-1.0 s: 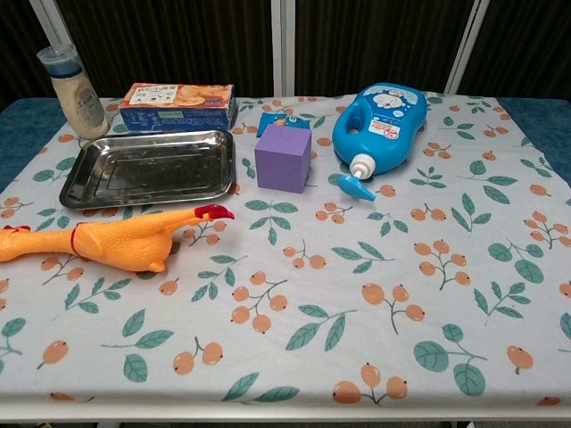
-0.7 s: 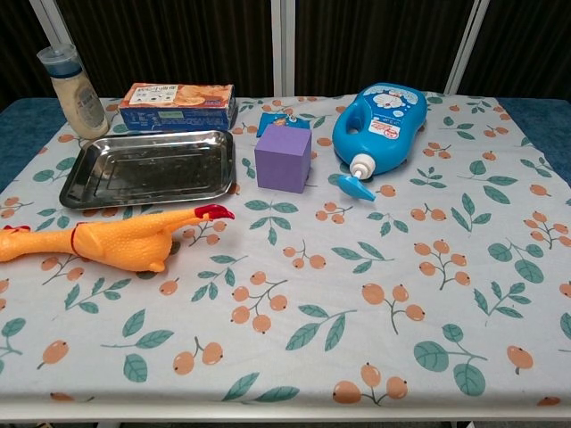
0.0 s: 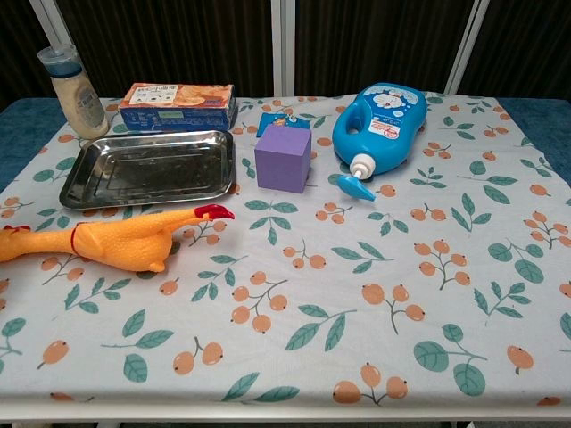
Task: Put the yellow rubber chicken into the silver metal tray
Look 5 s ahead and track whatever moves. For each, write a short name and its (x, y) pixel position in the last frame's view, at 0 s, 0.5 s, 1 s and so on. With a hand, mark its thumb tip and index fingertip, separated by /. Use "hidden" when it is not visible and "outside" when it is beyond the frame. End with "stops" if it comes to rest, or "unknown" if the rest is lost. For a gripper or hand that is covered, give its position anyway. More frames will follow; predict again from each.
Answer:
yellow rubber chicken: (112, 241) (112, 241) (112, 241) (112, 240) (115, 225) (127, 201) (211, 114) (260, 71) (272, 55) (271, 57) (267, 67)
left robot hand: outside (50, 238)/(83, 191) (58, 259)/(82, 221) (61, 259)/(70, 230) (61, 252)/(62, 227) (54, 215)/(62, 186) (149, 138)/(159, 103) (202, 94)/(202, 62) (215, 77)/(213, 46) (216, 76)/(214, 45) (214, 81)/(212, 49)
right robot hand: outside outside outside outside outside outside (548, 117)/(567, 43) (415, 99)/(416, 15) (361, 93)/(343, 5) (341, 92)/(311, 10) (335, 106)/(298, 31)

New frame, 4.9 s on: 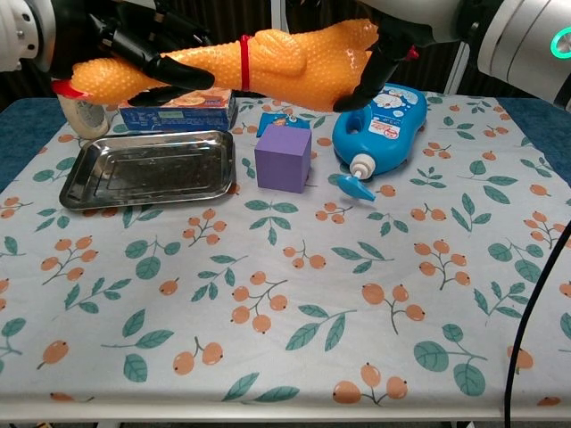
yellow rubber chicken: (266, 69) (269, 60) (268, 55) (265, 71) (263, 93) (249, 79) (201, 80) (154, 101) (146, 121) (141, 133) (143, 149)
left robot hand: (213, 81)/(211, 49) (216, 78)/(213, 46) (214, 82)/(212, 49) (213, 84)/(211, 51) (211, 91)/(212, 60) (196, 87)/(196, 55) (156, 94)/(153, 65) (122, 113)/(117, 89) (119, 129)/(116, 107) (116, 140)/(112, 108) (112, 159)/(102, 83)
right robot hand: (335, 108)/(297, 34) (335, 98)/(302, 21) (339, 87)/(310, 7) (332, 110)/(299, 35) (322, 140)/(289, 68) (346, 121)/(329, 37) (428, 83)/(426, 10) (534, 49)/(544, 2) outside outside outside

